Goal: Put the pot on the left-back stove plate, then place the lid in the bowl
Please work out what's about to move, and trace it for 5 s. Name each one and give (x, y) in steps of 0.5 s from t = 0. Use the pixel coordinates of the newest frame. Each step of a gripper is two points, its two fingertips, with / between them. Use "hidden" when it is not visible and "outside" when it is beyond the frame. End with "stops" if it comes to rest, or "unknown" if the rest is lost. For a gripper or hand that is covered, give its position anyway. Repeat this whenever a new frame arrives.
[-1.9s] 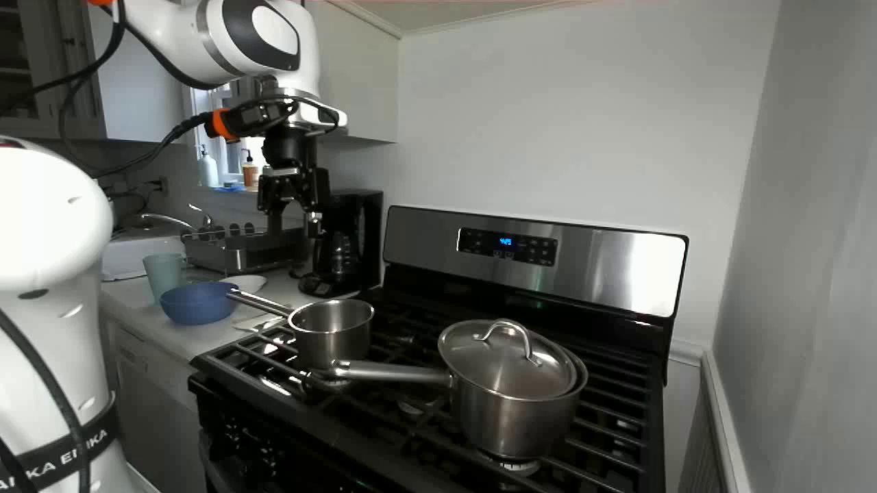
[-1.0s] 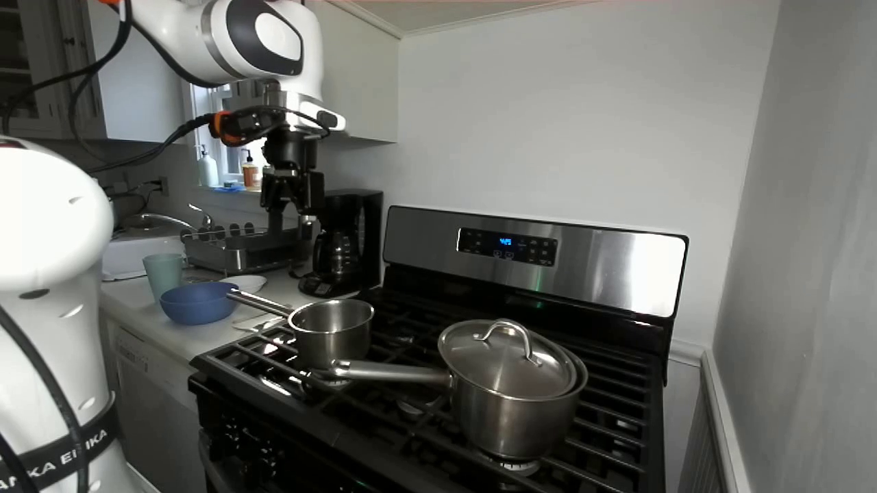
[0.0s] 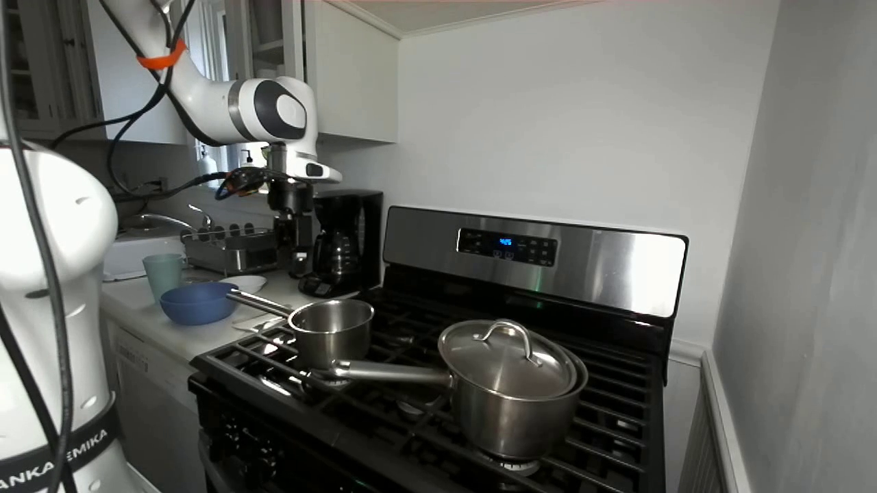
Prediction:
small steel saucepan: (325, 330) (325, 330) (325, 330) (325, 330) (325, 330) (330, 325) (345, 309) (359, 299) (370, 296) (381, 293) (387, 293)
gripper: (299, 272)/(285, 269) (318, 286)/(302, 282) (320, 292)/(304, 287) (329, 309)/(313, 301) (328, 318)/(318, 312) (326, 316)/(324, 315) (332, 308)/(330, 308) (353, 279)/(351, 279) (354, 279)/(352, 280) (357, 285)/(354, 285) (361, 287)/(358, 287)

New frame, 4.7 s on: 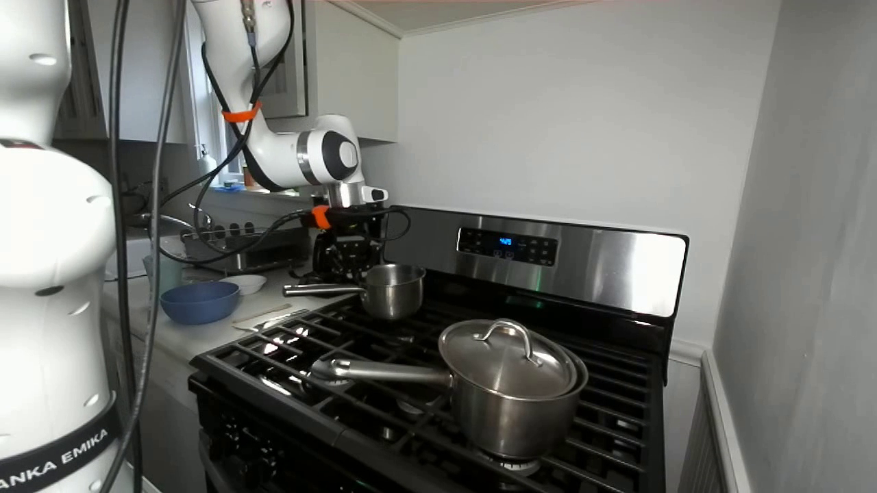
gripper: (362, 287)/(359, 287) (359, 289)/(356, 289) (366, 293)/(363, 293) (370, 296)/(367, 296) (371, 300)/(367, 301) (377, 281)/(355, 285) (352, 254)/(316, 254) (345, 249)/(309, 247) (345, 253)/(310, 250) (349, 272)/(318, 269) (357, 288)/(331, 283)

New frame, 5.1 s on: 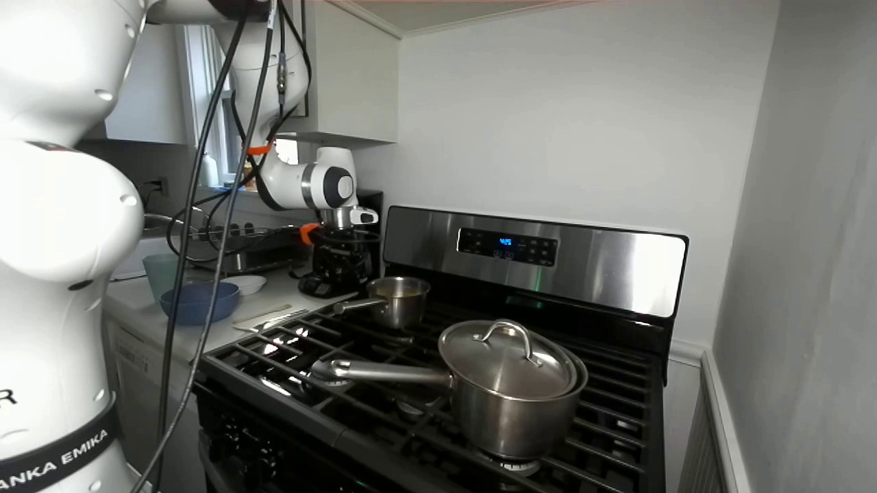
small dark lid: (351, 294) (351, 294) (351, 294) (351, 294) (351, 294) (351, 294) (347, 287) (324, 278) (282, 268) (239, 257) (225, 251)
gripper: (359, 290)/(334, 285) (360, 297)/(339, 292) (363, 300)/(343, 296) (361, 300)/(347, 297) (360, 302)/(349, 300) (358, 303)/(350, 301) (357, 293)/(349, 291) (330, 283)/(322, 282) (285, 270)/(274, 268) (247, 255)/(232, 254) (233, 250)/(218, 249)

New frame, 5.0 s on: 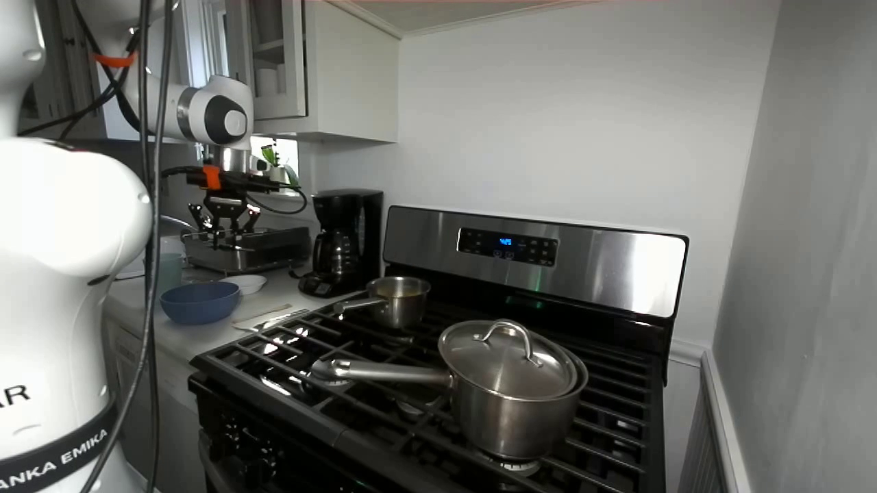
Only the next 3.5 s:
small dark lid: (225, 251) (219, 266) (213, 280) (206, 295) (200, 299) stops
gripper: (233, 250)/(218, 249) (220, 267)/(204, 267) (208, 290)/(192, 290) (215, 291)/(199, 291) (212, 293)/(196, 293) (219, 285)/(183, 286) (213, 268)/(169, 262) (208, 248)/(166, 240)

